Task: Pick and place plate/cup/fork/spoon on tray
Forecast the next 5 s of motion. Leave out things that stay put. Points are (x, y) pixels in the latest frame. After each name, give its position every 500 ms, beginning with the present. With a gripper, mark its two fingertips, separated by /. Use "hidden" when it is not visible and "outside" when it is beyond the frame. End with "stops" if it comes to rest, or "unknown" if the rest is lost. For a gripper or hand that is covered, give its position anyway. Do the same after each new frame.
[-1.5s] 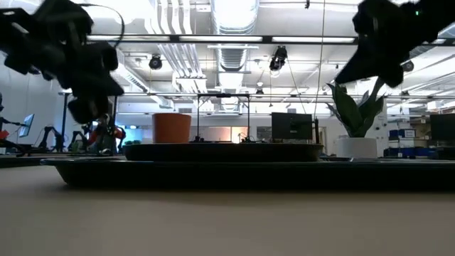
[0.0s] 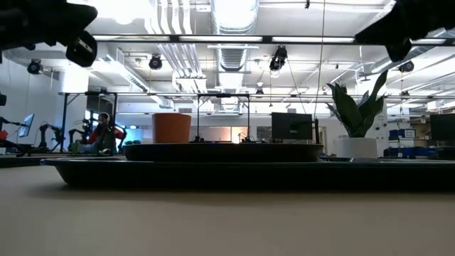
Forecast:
black rectangular tray: (259, 174) (259, 174) (259, 174) (259, 174) (259, 174) (259, 174) (259, 174) (259, 174) (255, 174) (245, 174) (237, 174)
dark round plate: (223, 154) (223, 154) (223, 154) (223, 154) (223, 154) (223, 154) (223, 154) (223, 154) (219, 154) (208, 154) (198, 154)
orange cup: (171, 137) (171, 137) (171, 137) (171, 137) (171, 137) (171, 137) (171, 137) (171, 137) (170, 137) (165, 137) (160, 137)
metal cutlery: (334, 160) (334, 160) (334, 160) (334, 160) (334, 160) (334, 160) (334, 160) (334, 160) (331, 160) (323, 160) (315, 160)
robot's left gripper: (98, 12)/(98, 12) (97, 24)/(97, 24) (99, 46)/(99, 46) (100, 55)/(100, 55) (101, 60)/(101, 60) (101, 58)/(101, 58) stops
robot's right gripper: (354, 35)/(354, 35) (361, 54)/(361, 54) (361, 63)/(361, 63) (361, 65)/(361, 65) (361, 66)/(361, 66) (373, 108)/(373, 108) (420, 99)/(420, 99) (429, 130)/(429, 130) (439, 160)/(439, 160) (429, 174)/(429, 174) (404, 170)/(404, 170)

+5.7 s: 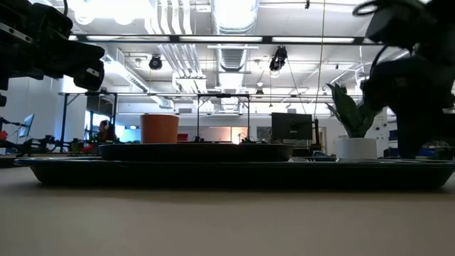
robot's left gripper: (101, 56)/(101, 56) (101, 55)/(101, 55) (101, 55)/(101, 55) (98, 52)/(98, 52) outside (101, 49)/(101, 49) (100, 119)/(100, 119) (87, 150)/(87, 150) (76, 154)/(76, 154) stops
robot's right gripper: (404, 155)/(404, 155) (330, 47)/(330, 47) (344, 60)/(344, 60) (348, 79)/(348, 79) (338, 62)/(338, 62) (351, 84)/(351, 84) (355, 105)/(355, 105) (377, 143)/(377, 143) (371, 162)/(371, 162) stops

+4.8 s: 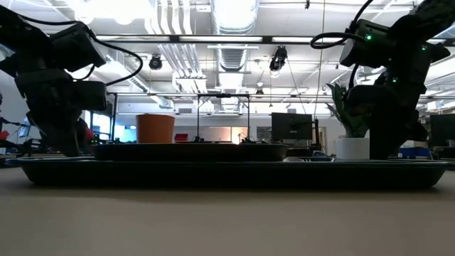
dark round plate: (191, 154) (191, 154) (194, 154) (186, 153) (183, 153) (177, 150) (175, 150) (179, 153) stops
orange cup: (155, 137) (155, 137) (157, 137) (150, 136) (147, 135) (144, 133) (144, 133) (147, 135) stops
robot's left gripper: (77, 155)/(77, 155) (82, 162)/(82, 162) (89, 167)/(89, 167) (74, 165)/(74, 165) (75, 165)/(75, 165) (65, 168)/(65, 168) (48, 170)/(48, 170) (48, 164)/(48, 164) (84, 89)/(84, 89) (95, 33)/(95, 33) (94, 32)/(94, 32)
robot's right gripper: (372, 160)/(372, 160) (371, 160)/(371, 160) (370, 160)/(370, 160) (368, 163)/(368, 163) (382, 164)/(382, 164) (378, 161)/(378, 161) (386, 149)/(386, 149) (387, 137)/(387, 137) (330, 61)/(330, 61) (317, 24)/(317, 24) (330, 3)/(330, 3)

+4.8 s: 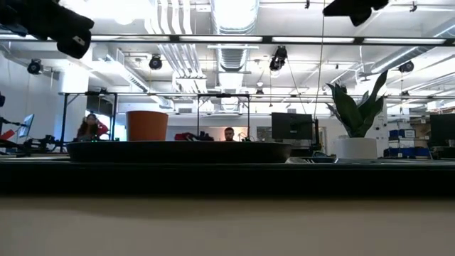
robot's left gripper: (95, 26)/(95, 26) (98, 49)/(98, 49) (105, 57)/(105, 57) (108, 53)/(108, 53) (110, 62)/(110, 62) (111, 67)/(111, 67) stops
robot's right gripper: (321, 11)/(321, 11) (336, 17)/(335, 17) (344, 44)/(344, 44) (347, 37)/(347, 37) (349, 60)/(349, 60) (346, 72)/(346, 72) (356, 68)/(356, 68) (356, 77)/(356, 77) (354, 84)/(354, 84) stops

